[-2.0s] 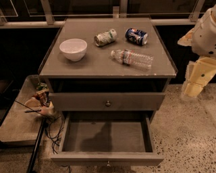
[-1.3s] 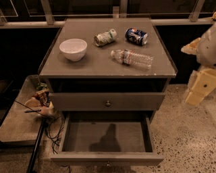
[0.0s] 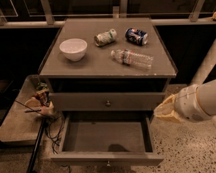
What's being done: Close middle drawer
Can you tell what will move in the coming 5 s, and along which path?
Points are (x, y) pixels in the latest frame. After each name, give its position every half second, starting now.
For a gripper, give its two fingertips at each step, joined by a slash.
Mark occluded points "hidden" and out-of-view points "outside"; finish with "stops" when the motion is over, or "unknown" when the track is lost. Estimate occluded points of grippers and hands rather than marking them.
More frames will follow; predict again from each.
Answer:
robot gripper: (154, 111)/(155, 115) (154, 112)/(154, 115) (149, 120)/(150, 123) (147, 129)/(147, 133) (148, 135)/(148, 139) (147, 137)/(147, 140) (146, 139)/(146, 142) (141, 147)/(141, 151) (136, 155)/(136, 158) (132, 162)/(132, 166) (130, 168)/(130, 172)

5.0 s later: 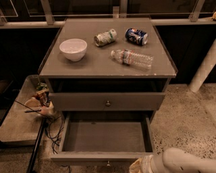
gray drawer with metal knob: (107, 138) (107, 138) (107, 138) (107, 138) (107, 134) (108, 128) (108, 127) (108, 125) (108, 125) (108, 123) (108, 118)
robot gripper: (130, 168)/(130, 172) (129, 168)/(129, 172) (129, 168)/(129, 172) (129, 163)/(130, 172) (130, 156)/(132, 172) (131, 150)/(132, 168) (130, 148)/(130, 151) (131, 146)/(131, 149) (131, 146)/(131, 149) (131, 143)/(131, 150) (131, 135)/(130, 153)

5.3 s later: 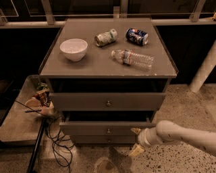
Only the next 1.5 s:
gray drawer with metal knob: (108, 115) (108, 112) (108, 111) (108, 110)
robot gripper: (131, 129)/(129, 155) (128, 126)/(127, 135) (127, 124)/(126, 131) (127, 122)/(126, 134)

